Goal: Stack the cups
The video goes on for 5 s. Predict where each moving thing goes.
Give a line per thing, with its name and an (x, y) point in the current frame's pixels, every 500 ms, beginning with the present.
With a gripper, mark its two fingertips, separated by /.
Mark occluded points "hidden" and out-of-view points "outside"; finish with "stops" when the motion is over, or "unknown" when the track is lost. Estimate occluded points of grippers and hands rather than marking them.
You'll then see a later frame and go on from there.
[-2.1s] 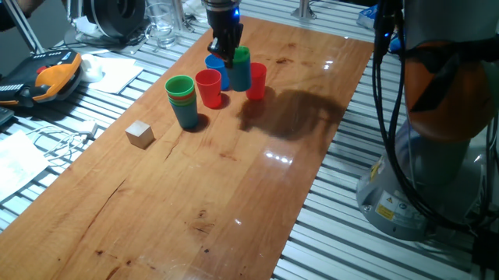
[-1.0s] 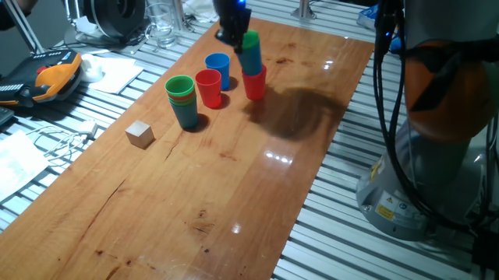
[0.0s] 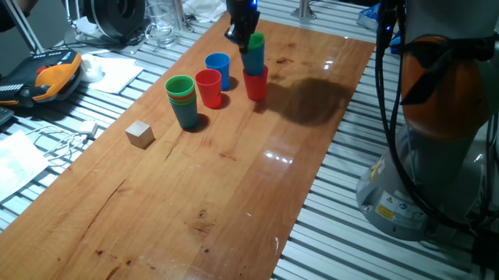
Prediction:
green cup: (253, 53) (252, 61) (253, 72) (253, 76) (253, 76) (252, 72) (246, 62) (238, 49) (232, 40) stops
teal cup: (253, 56) (252, 64) (253, 75) (253, 79) (253, 79) (252, 76) (246, 65) (238, 53) (233, 44) stops
red cup: (256, 82) (253, 81) (253, 81) (253, 82) (253, 82) (252, 79) (246, 69) (238, 58) (233, 48) stops
gripper: (243, 52)/(244, 52) (241, 63)/(242, 62) (245, 71)/(246, 70) (241, 79)/(248, 73) (244, 80)/(245, 78) (244, 77)/(245, 76) (239, 60)/(240, 59) (229, 43)/(230, 43) (222, 43)/(223, 42) stops

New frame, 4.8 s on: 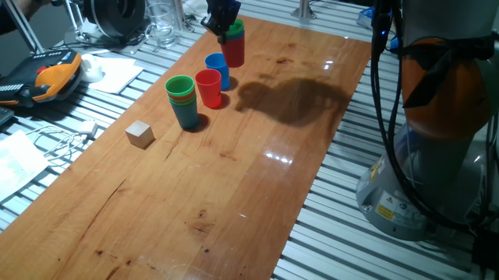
green cup: (232, 40) (232, 39) (221, 32) (216, 38) (215, 45) (217, 53) (218, 62) stops
teal cup: (232, 44) (233, 43) (221, 36) (217, 42) (216, 48) (217, 57) (218, 65) stops
red cup: (232, 48) (233, 47) (222, 40) (218, 46) (217, 52) (218, 61) (218, 69) stops
gripper: (222, 43)/(223, 42) (222, 43)/(223, 42) (211, 36)/(212, 36) (206, 42)/(207, 41) (206, 46)/(207, 45) (208, 53)/(209, 52) (207, 55)/(209, 54) (202, 57)/(206, 55) (200, 62)/(207, 57) (200, 64)/(207, 60) (201, 67)/(208, 63)

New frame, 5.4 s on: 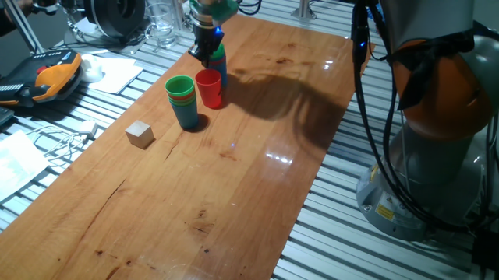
green cup: (215, 61) (216, 48) (217, 36) (213, 30) (208, 42) (207, 55) (207, 68) (207, 74) (208, 75) (208, 74) (208, 69)
teal cup: (215, 64) (217, 51) (218, 39) (213, 34) (209, 46) (207, 59) (207, 72) (208, 77) (209, 78) (209, 77) (209, 72)
red cup: (216, 68) (218, 55) (218, 43) (215, 38) (209, 50) (208, 63) (208, 76) (209, 81) (210, 82) (210, 80) (210, 76)
blue cup: (216, 71) (219, 59) (220, 47) (216, 43) (210, 54) (208, 66) (209, 79) (209, 84) (210, 85) (210, 83) (210, 79)
gripper: (205, 66)/(206, 64) (205, 55)/(207, 54) (206, 41)/(208, 40) (200, 31)/(201, 30) (195, 47)/(197, 46) (194, 55)/(196, 54) (194, 57)/(196, 56) (191, 68)/(200, 64) (189, 75)/(202, 71) (190, 80)/(204, 74) (196, 81)/(201, 78)

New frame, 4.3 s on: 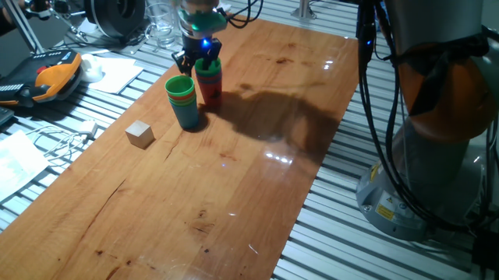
green cup: (208, 75) (208, 71) (208, 66) (213, 52) (216, 34) (214, 15) (213, 10) (213, 4) (203, 5) (196, 13) (192, 15)
teal cup: (209, 79) (209, 74) (209, 69) (214, 55) (217, 38) (214, 19) (213, 14) (213, 8) (204, 9) (196, 17) (193, 19)
red cup: (210, 82) (210, 77) (210, 73) (214, 59) (218, 42) (215, 23) (214, 18) (214, 12) (205, 14) (197, 22) (194, 24)
blue cup: (210, 85) (210, 81) (210, 76) (215, 63) (218, 46) (215, 27) (214, 21) (214, 15) (206, 18) (198, 26) (195, 29)
red cup: (211, 89) (211, 84) (211, 80) (215, 67) (219, 50) (216, 32) (215, 26) (214, 20) (206, 23) (199, 32) (196, 34)
gripper: (189, 78)/(204, 72) (194, 82)/(202, 78) (198, 75)/(200, 74) (202, 62)/(204, 61) (205, 43)/(207, 42) (203, 25)/(205, 24) (201, 16)/(204, 15) (202, 11)/(204, 10) (192, 10)/(195, 9) (181, 20)/(184, 20) (181, 20)/(184, 19)

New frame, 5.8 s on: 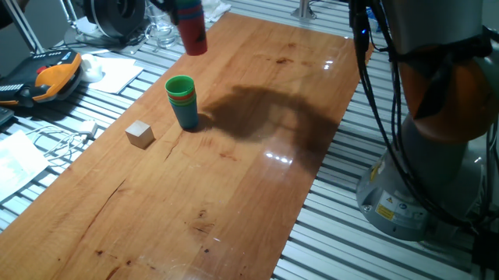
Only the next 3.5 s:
green cup: (187, 16) (172, 33) (174, 48) (175, 56) (176, 63) (177, 75) (176, 79) (176, 79)
teal cup: (189, 20) (172, 37) (175, 52) (176, 59) (177, 67) (178, 79) (177, 83) (177, 83)
red cup: (190, 25) (174, 43) (176, 56) (177, 64) (178, 71) (178, 83) (178, 87) (178, 87)
blue cup: (191, 30) (175, 47) (177, 61) (178, 68) (179, 75) (179, 86) (179, 91) (179, 91)
red cup: (193, 34) (176, 53) (178, 66) (179, 73) (179, 80) (180, 90) stops
gripper: (175, 23)/(178, 22) (160, 42)/(163, 41) (162, 57)/(164, 56) (164, 67)/(166, 66) (164, 69)/(166, 68) (163, 72)/(167, 70) (159, 70)/(170, 66) (160, 54)/(166, 52)

